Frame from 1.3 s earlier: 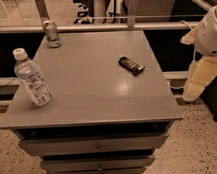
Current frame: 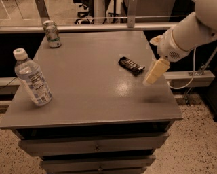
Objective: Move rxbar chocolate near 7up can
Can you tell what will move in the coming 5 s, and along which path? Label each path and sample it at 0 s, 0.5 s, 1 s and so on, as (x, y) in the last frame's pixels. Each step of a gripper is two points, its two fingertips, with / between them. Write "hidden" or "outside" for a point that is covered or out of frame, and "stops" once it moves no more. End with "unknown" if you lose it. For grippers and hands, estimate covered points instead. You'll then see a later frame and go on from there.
black rxbar chocolate bar: (132, 66) (132, 66) (132, 66) (131, 66) (131, 66) (130, 61) (130, 53) (125, 47) (122, 45) (117, 42) (107, 30)
robot gripper: (146, 84)/(151, 42) (138, 77)/(147, 41) (135, 74)/(147, 43) (134, 73)/(147, 48) (132, 74)/(143, 54) (132, 67)/(137, 56) (132, 58)/(134, 54) (128, 46)/(128, 43) (125, 42)/(125, 39) (120, 37)/(120, 34) (109, 24)/(109, 21)

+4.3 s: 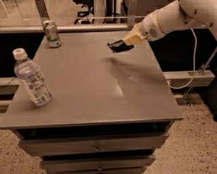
black rxbar chocolate bar: (121, 46) (110, 34) (100, 31) (90, 32) (81, 33) (75, 38) (70, 40) (70, 42) (71, 47) stops
robot gripper: (124, 42)/(124, 39) (113, 29)/(113, 25) (102, 25)/(102, 22) (92, 26)/(92, 23) (82, 27)/(82, 23) (75, 34)/(76, 31) (70, 39)/(71, 36) (71, 41)/(72, 36) (71, 43)/(73, 34) (75, 49)/(81, 24) (85, 47)/(95, 18)

